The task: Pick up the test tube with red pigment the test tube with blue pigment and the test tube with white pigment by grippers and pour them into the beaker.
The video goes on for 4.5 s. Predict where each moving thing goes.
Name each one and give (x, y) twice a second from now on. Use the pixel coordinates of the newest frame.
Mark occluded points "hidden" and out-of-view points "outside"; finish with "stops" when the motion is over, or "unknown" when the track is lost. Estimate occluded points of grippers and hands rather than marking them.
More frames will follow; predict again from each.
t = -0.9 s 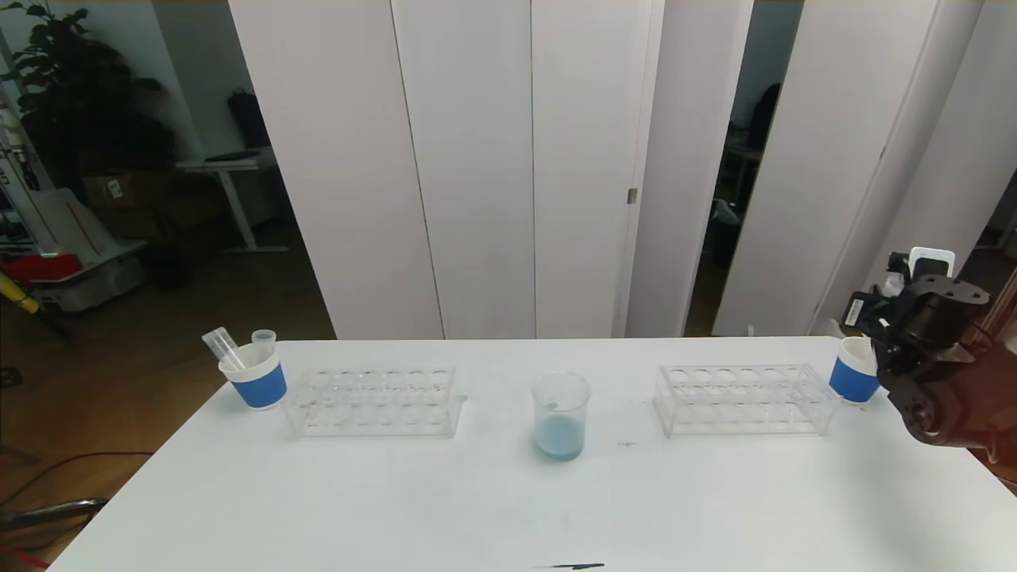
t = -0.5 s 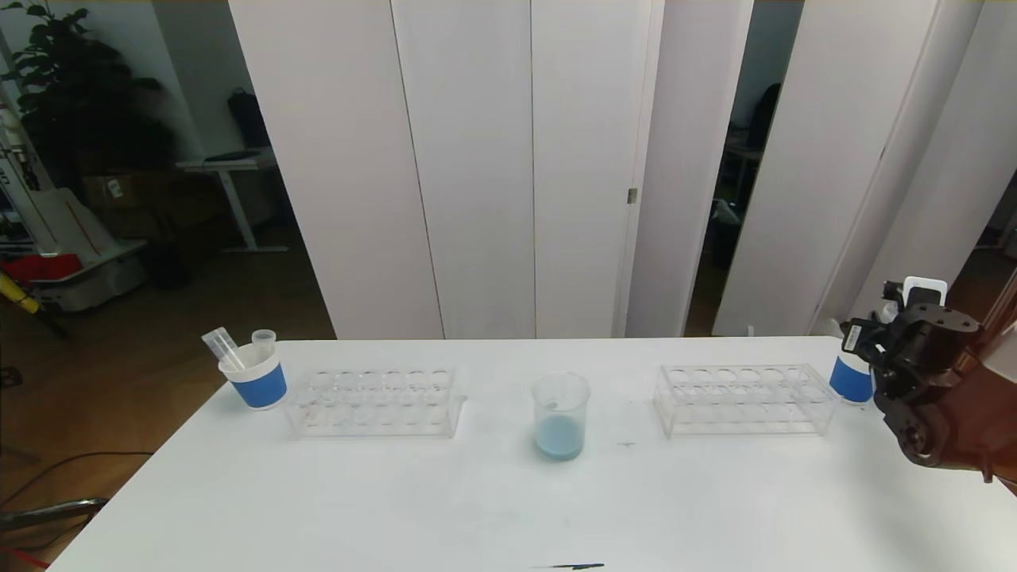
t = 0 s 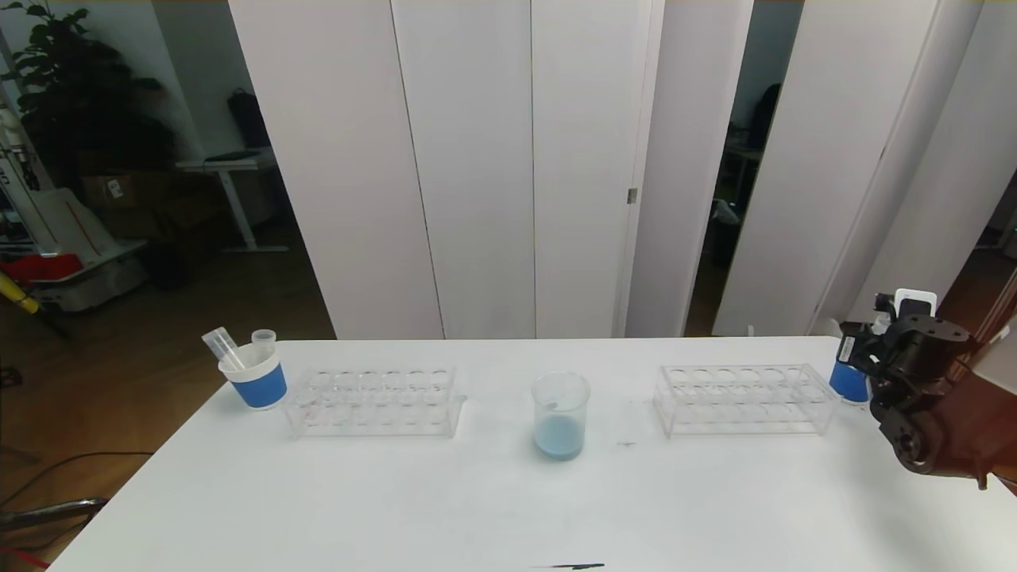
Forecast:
robot's right gripper: (885, 335) (890, 339) (904, 335) (941, 296) (967, 257) (1015, 289) outside outside outside outside

